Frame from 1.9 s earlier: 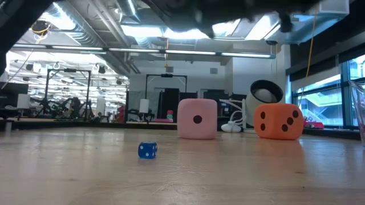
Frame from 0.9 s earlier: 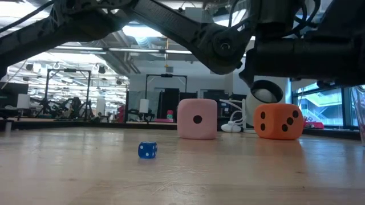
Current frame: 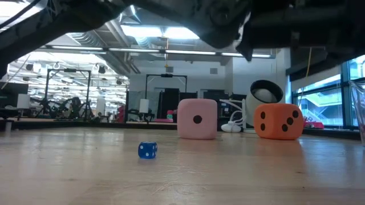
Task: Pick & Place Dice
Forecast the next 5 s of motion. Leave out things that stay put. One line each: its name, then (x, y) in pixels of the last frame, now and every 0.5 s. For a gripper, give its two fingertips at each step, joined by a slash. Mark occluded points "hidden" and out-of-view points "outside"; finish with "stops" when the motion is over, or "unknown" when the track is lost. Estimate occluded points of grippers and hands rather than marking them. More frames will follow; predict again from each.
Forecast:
robot's left gripper: outside outside (351, 16)/(356, 9) outside outside (52, 30)/(49, 20) outside outside outside outside outside

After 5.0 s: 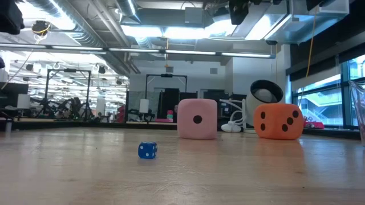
robot's left gripper: outside outside outside outside outside outside (70, 46)/(69, 45) outside outside outside outside

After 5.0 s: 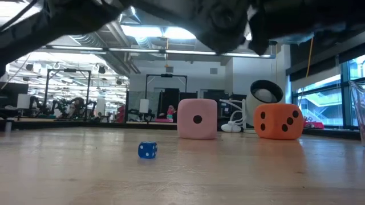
robot's left gripper: outside outside outside outside outside outside outside outside (314, 29)/(318, 22) (203, 21)/(206, 17) (169, 22)/(171, 17)

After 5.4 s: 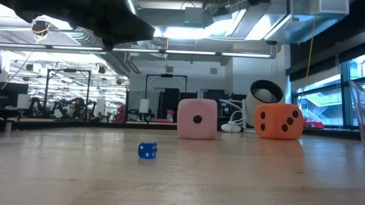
robot's left gripper: (154, 36)/(156, 32) (151, 32)/(152, 29) (151, 32)/(152, 29) (151, 32)/(152, 29) (151, 34)/(152, 30) (151, 35)/(151, 32) (149, 40)/(149, 38) (148, 43)/(148, 41) stops
robot's right gripper: outside outside outside outside outside (251, 41)/(256, 53) (264, 66)/(275, 76) (269, 70)/(284, 79) (274, 79)/(289, 86) (278, 95)/(293, 103) (278, 102)/(293, 111)

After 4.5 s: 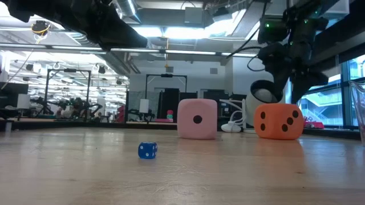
large orange die: (279, 121) (279, 121) (272, 121) (264, 121) (257, 121) (254, 121) (252, 121) (247, 116) (248, 110) (287, 68) (327, 26)
robot's left gripper: (148, 44)/(148, 42) (148, 44)/(148, 42) (148, 44)/(148, 42) (148, 45)/(148, 42) (147, 45)/(148, 43) (149, 47)/(149, 45) (166, 62)/(166, 59) (166, 61)/(166, 59) (157, 59)/(157, 56) (150, 58)/(150, 55) (150, 58)/(150, 56)
robot's right gripper: (278, 95)/(293, 103) (278, 102)/(293, 111) (274, 95)/(289, 105) (277, 101)/(292, 109) (261, 104)/(276, 119) (255, 100)/(270, 116) (249, 103)/(264, 119) (240, 110)/(250, 121) (251, 97)/(255, 104) (262, 38)/(264, 47) outside/(310, 12)

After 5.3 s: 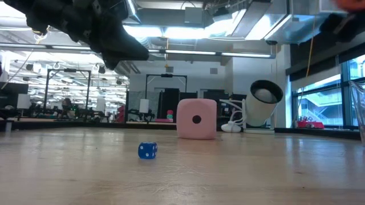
robot's left gripper: (150, 58)/(149, 55) (142, 36)/(142, 30) (140, 18)/(141, 12) (142, 35)/(143, 30) (142, 39)/(143, 33) (142, 39)/(143, 34) (142, 38)/(143, 34) (142, 38)/(144, 31) (151, 8)/outside (156, 6)/outside (153, 40)/(154, 31)
robot's right gripper: outside outside outside outside outside outside outside outside outside (265, 13)/(262, 24) (245, 39)/(244, 47)

